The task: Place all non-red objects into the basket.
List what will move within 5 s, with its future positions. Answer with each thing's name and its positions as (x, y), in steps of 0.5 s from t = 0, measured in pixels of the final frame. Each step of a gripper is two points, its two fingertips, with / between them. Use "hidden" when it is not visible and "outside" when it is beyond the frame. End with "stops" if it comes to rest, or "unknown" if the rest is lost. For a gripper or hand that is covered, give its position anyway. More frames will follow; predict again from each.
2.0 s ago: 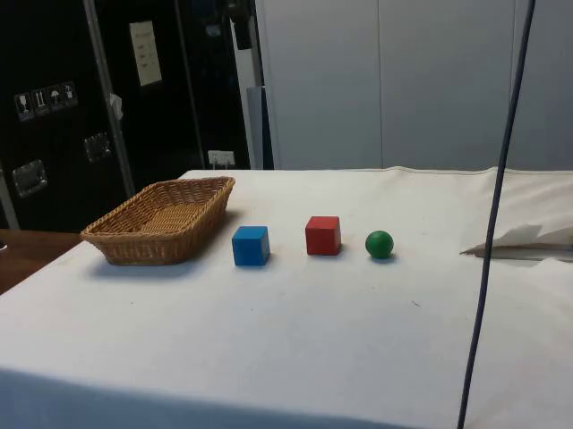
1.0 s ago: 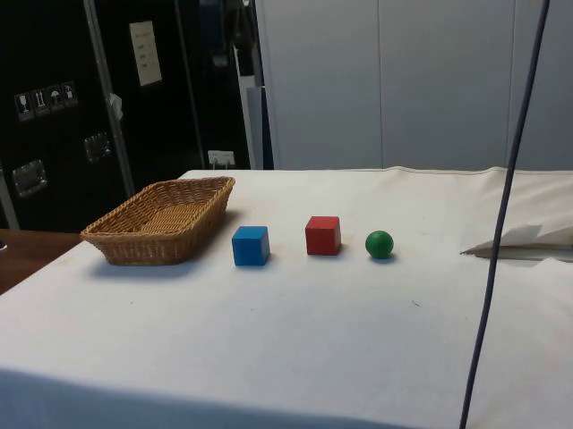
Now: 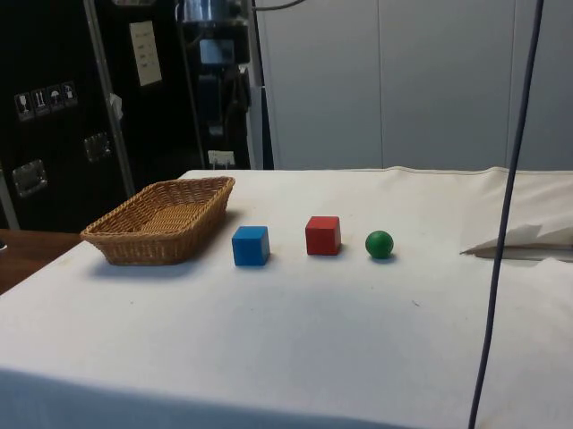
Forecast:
blue cube: (251, 246) (251, 246) (251, 246) (251, 246) (251, 246) (251, 246) (251, 246) (248, 240) (244, 233) (240, 226) (229, 206)
black two-finger gripper: (220, 150)/(237, 137) (224, 172)/(241, 156) (227, 191)/(245, 172) (230, 205)/(250, 185) (231, 220)/(251, 199) (232, 233)/(252, 211) (234, 244)/(252, 222) (233, 243)/(249, 223) (231, 239)/(246, 221) (230, 235)/(242, 218) (218, 215)/(232, 200)

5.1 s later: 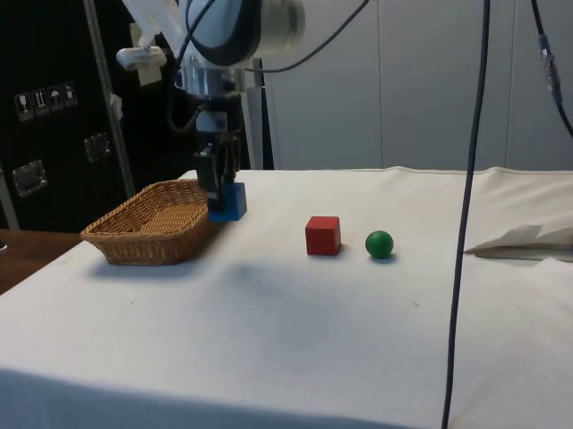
blue cube: (227, 202) (213, 185) (184, 187) (163, 191) (156, 203) (153, 222) stops
black two-finger gripper: (216, 210)/(229, 196) (201, 194)/(217, 181) (172, 197)/(188, 183) (150, 201)/(167, 187) (143, 212)/(161, 197) (141, 230)/(160, 214) (137, 230)/(161, 209) (137, 211)/(163, 191) (145, 180)/(170, 165) (163, 157)/(187, 143) (184, 141)/(205, 129)

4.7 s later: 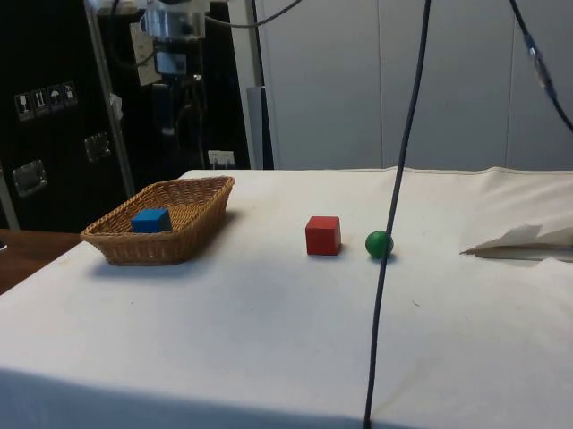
black two-finger gripper: (172, 148)/(194, 136) (192, 137)/(212, 125) (218, 129)/(234, 118) (243, 128)/(254, 117) (268, 127)/(275, 117) (294, 126)/(296, 117) (320, 133)/(318, 122) (342, 147)/(338, 136) (366, 171)/(361, 158) (384, 194)/(377, 179) (387, 221)/(381, 203)

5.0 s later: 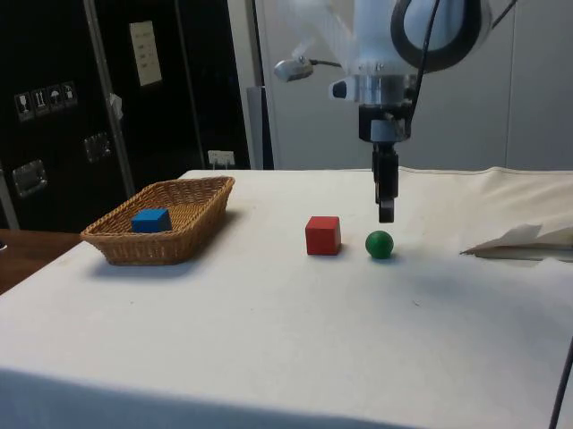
green ball: (380, 245) (380, 245) (380, 245) (380, 245) (375, 235) (366, 218) (358, 202) (338, 177) (309, 163) (276, 164) (247, 163)
black two-finger gripper: (387, 221)/(381, 203) (384, 239)/(381, 218) (382, 254)/(381, 231) (380, 260)/(380, 238) (373, 251)/(375, 232) (364, 234)/(367, 217) (355, 217)/(359, 202) (334, 192)/(339, 179) (304, 177)/(311, 165) (271, 177)/(280, 166) (240, 177)/(250, 166)

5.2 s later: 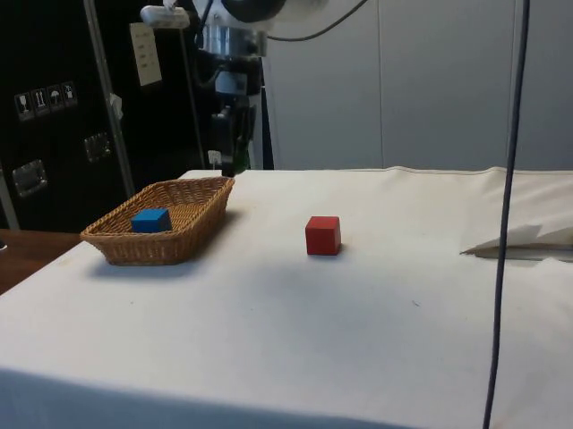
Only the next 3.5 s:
green ball: (235, 162) (218, 165) (201, 175) (186, 189) (180, 206) (176, 212) (184, 213) (193, 212)
black two-finger gripper: (228, 175)/(239, 164) (210, 178)/(221, 168) (194, 188)/(205, 176) (179, 201)/(191, 189) (171, 217)/(186, 204) (167, 221)/(189, 199) (167, 200)/(193, 181) (178, 178)/(205, 164)

